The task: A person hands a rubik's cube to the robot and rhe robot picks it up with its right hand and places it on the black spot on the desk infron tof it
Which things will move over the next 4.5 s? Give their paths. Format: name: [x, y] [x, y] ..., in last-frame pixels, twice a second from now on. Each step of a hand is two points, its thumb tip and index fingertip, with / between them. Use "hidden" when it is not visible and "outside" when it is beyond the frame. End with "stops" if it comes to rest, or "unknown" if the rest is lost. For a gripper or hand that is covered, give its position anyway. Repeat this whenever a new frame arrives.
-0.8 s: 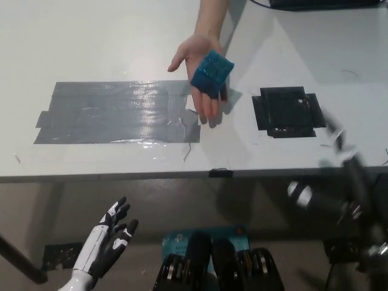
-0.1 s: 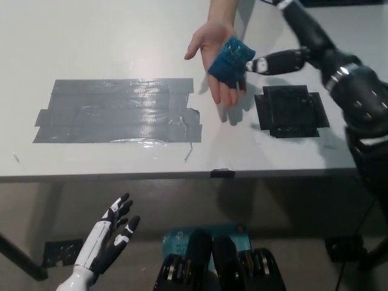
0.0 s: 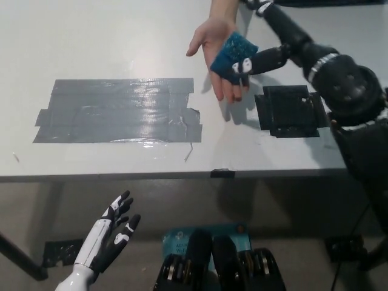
blue cube: [234, 58] [235, 62] [240, 53] [250, 35] [297, 10] [303, 63] [288, 94] [282, 104] [282, 104] [274, 105]
left robot hand: [138, 215]/[129, 191] [141, 212]/[131, 187] [142, 208]/[132, 183] [143, 206]/[132, 181] [145, 208]/[133, 181] [145, 208]/[134, 181] [145, 208]/[134, 181] [146, 208]/[135, 181] [145, 208]/[135, 182] [145, 215]/[134, 189]
right robot hand: [222, 73]/[238, 0] [218, 85]/[223, 28] [222, 63]/[227, 37] [233, 43]/[245, 1] [279, 9]/[261, 0] [289, 66]/[293, 39] [283, 92]/[293, 53] [290, 36]/[314, 0] [290, 40]/[335, 0] [293, 212]/[316, 159]
human hand: [187, 55]/[220, 100] [189, 53]/[218, 99] [200, 45]/[226, 87] [215, 26]/[235, 69] outside outside outside outside outside outside

